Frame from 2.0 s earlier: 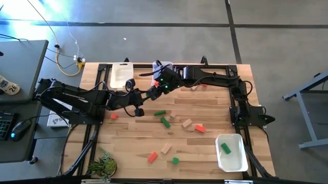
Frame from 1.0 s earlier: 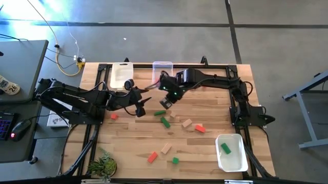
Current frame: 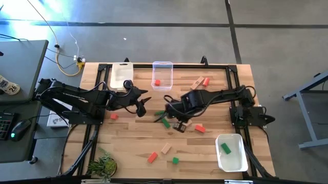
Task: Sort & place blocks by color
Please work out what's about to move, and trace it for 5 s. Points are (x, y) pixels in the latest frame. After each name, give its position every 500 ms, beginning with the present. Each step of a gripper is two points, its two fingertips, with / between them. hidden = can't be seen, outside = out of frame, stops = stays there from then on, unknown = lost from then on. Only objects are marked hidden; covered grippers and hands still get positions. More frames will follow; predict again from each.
robot's left gripper: (149, 92)/(151, 97) (148, 92)/(151, 97) (144, 96)/(147, 100) (144, 101)/(147, 105) (143, 104)/(147, 108) (139, 99)/(143, 103) (137, 90)/(141, 94) (136, 86)/(140, 90) (134, 80)/(138, 83) (131, 76)/(135, 79) (131, 76)/(135, 79)
robot's right gripper: (182, 117)/(183, 117) (215, 125)/(216, 124) (229, 142)/(230, 142) (229, 148)/(229, 147) (226, 147)/(228, 144) (220, 149)/(223, 146) (201, 127)/(204, 125) (191, 100)/(194, 96) (187, 75)/(190, 69) (191, 80)/(190, 74) (193, 88)/(191, 83)

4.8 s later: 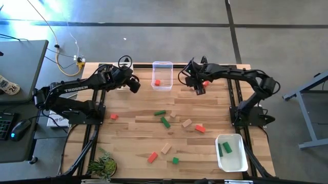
red cylinder block: (206, 82) (206, 82) (206, 82) (209, 83) (215, 92) (221, 100) (221, 101) stops
robot's left gripper: (131, 76)/(135, 79) (131, 76)/(135, 79) (131, 76)/(135, 79) (131, 76)/(135, 79) (131, 76)/(135, 79) (133, 78)/(137, 81) (137, 76)/(141, 79) (148, 78)/(151, 81) (154, 87)/(154, 91) (155, 90)/(154, 97) (154, 78)/(157, 84)
robot's right gripper: (193, 86)/(192, 80) (193, 91)/(191, 86) (194, 90)/(192, 85) (195, 91)/(193, 87) (194, 90)/(193, 88) (185, 79)/(186, 76) (171, 66)/(173, 64) (155, 67)/(157, 65) (151, 77)/(152, 75) (150, 82)/(151, 80) (149, 75)/(150, 73)

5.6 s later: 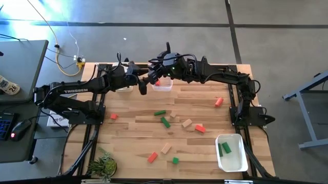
long plain wooden block: (147, 75) (145, 73) (143, 72) hidden hidden (127, 77) (127, 77) (127, 77) hidden hidden hidden
red cylinder block: (219, 102) (222, 104) (224, 105) (225, 106) (223, 104) (221, 103) (220, 103) (220, 103) (221, 104) stops
robot's left gripper: (152, 69)/(155, 75) (151, 68)/(152, 69) (148, 67)/(149, 68) (133, 69)/(134, 70) (130, 77)/(131, 77) (127, 77)/(131, 77) (129, 72)/(133, 74) (129, 70)/(133, 71) (131, 72)/(135, 73) (134, 75)/(137, 77) (134, 75)/(138, 77)
robot's right gripper: (149, 68)/(151, 66) (149, 66)/(150, 65) (151, 64)/(151, 64) (156, 59)/(156, 59) (169, 58)/(169, 58) (177, 66)/(179, 64) (184, 75)/(186, 72) (191, 85)/(194, 83) (208, 95)/(211, 94) (215, 100)/(219, 100) (218, 103)/(221, 105)

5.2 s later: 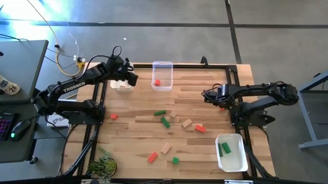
red cylinder block: (223, 105) (222, 104) (222, 104) (222, 105) (224, 106) (225, 105) (225, 104) (224, 103) (216, 98) hidden (172, 58)
robot's right gripper: (219, 105)/(223, 106) (220, 107)/(223, 107) (221, 107)/(224, 108) (220, 106)/(224, 107) (222, 108)/(226, 109) (222, 106)/(225, 107) (223, 106)/(226, 107) (222, 106)/(225, 106) (207, 97)/(210, 97) (183, 73)/(185, 73) (169, 61)/(170, 61)

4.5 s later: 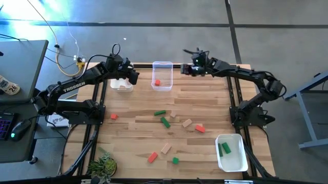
red cylinder block: hidden (172, 59) (164, 68) (164, 78) hidden hidden hidden hidden (164, 82) stops
robot's left gripper: (136, 71)/(139, 74) (136, 71)/(139, 73) (136, 72)/(139, 74) (137, 74)/(140, 76) (137, 79)/(140, 81) (135, 84)/(137, 87) (135, 88)/(137, 91) stops
robot's right gripper: (182, 71)/(184, 72) (167, 61)/(169, 61) (163, 74)/(165, 73) (163, 80)/(166, 78) (160, 84)/(163, 82) (156, 101)/(157, 96) (156, 107)/(155, 101) (158, 115)/(157, 109) (160, 116)/(160, 111) (163, 115)/(163, 114) (171, 113)/(171, 112)

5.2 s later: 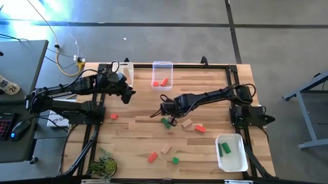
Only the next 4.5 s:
robot's left gripper: (133, 89)/(136, 92) (129, 89)/(132, 92) (127, 90)/(131, 93) (126, 91)/(131, 94) (123, 92)/(128, 95) (117, 96)/(122, 98) (114, 101)/(120, 103) (114, 108)/(121, 110) (111, 114)/(118, 116) (110, 114)/(117, 116)
robot's right gripper: (175, 111)/(175, 111) (193, 113)/(194, 113) (202, 125)/(203, 125) (214, 143)/(215, 143) (231, 157)/(231, 157) (234, 153)/(235, 153) (231, 153)/(236, 151) (228, 147)/(233, 144) (226, 146)/(231, 143) (225, 145)/(229, 142)

